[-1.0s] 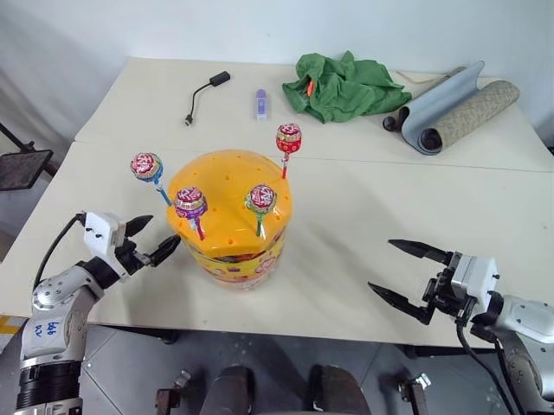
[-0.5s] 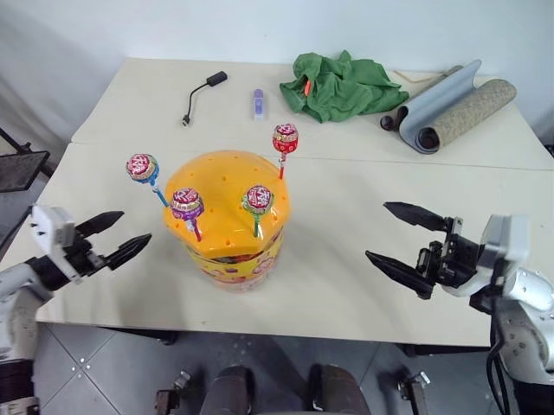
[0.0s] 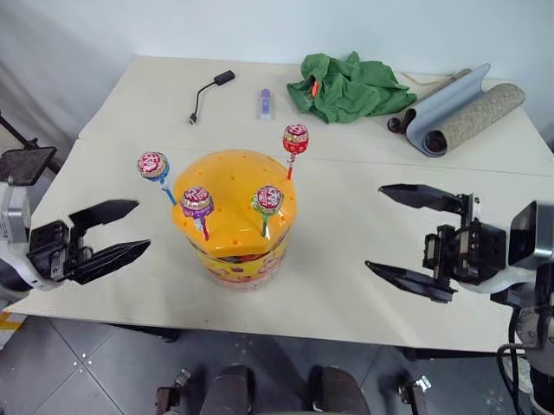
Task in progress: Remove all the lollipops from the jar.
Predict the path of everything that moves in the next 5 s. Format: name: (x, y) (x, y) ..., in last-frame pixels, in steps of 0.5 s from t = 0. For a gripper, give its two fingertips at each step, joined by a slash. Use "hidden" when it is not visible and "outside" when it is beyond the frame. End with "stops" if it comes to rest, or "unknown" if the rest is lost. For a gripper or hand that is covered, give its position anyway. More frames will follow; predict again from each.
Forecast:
blue lollipop: (157, 175) (148, 176) (128, 163) (85, 225) (89, 262) (91, 265) (87, 265) (90, 262) (92, 262) (86, 271) (80, 275)
purple lollipop: (198, 209) (190, 210) (184, 208) (178, 212) (190, 210) (193, 208) (176, 203) (136, 202) (92, 219) (112, 199) (105, 201)
red lollipop: (294, 147) (286, 146) (286, 147) (283, 146) (288, 147) (292, 147) (282, 150) (291, 149) (293, 150) (282, 150) (273, 152)
green lollipop: (267, 207) (259, 207) (253, 205) (253, 207) (260, 207) (263, 207) (249, 212) (256, 208) (260, 209) (249, 210) (240, 212)
left gripper: (139, 202)/(151, 241) (167, 177)/(167, 211) (137, 174)/(142, 179) (85, 225)/(91, 228) (67, 233)/(80, 240) (179, 196)/(176, 233) (212, 221)/(214, 228) (163, 220)/(166, 224) (100, 238)/(105, 240) (80, 176)/(93, 201) (126, 165)/(132, 207)
right gripper: (378, 188)/(364, 262) (380, 224)/(372, 310) (377, 223)/(372, 315) (368, 229)/(371, 314) (376, 227)/(382, 309) (385, 234)/(396, 348) (382, 243)/(392, 342) (367, 223)/(369, 302) (346, 208)/(338, 265) (303, 129)/(287, 180) (266, 158)/(260, 173)

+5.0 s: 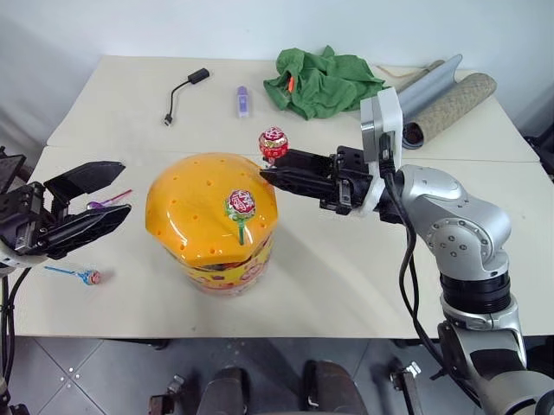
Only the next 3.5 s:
red lollipop: (273, 152) (405, 175) (419, 255) (389, 270) (387, 276) (393, 283) stops
green lollipop: (240, 212) (247, 212) (237, 211) (236, 212) (234, 216) (310, 187) (430, 196) (447, 239)
left gripper: (126, 165)/(132, 207) (151, 190)/(147, 238) (141, 200)/(133, 249) (136, 205)/(130, 249) (135, 210)/(134, 253) (146, 203)/(144, 251) (163, 201)/(156, 254) (163, 202)/(154, 253)
right gripper: (266, 158)/(260, 173) (399, 177)/(396, 182) (412, 232)/(410, 245) (339, 213)/(338, 236) (253, 223)/(253, 235) (294, 197)/(294, 205) (427, 202)/(423, 211) (451, 239)/(445, 253)

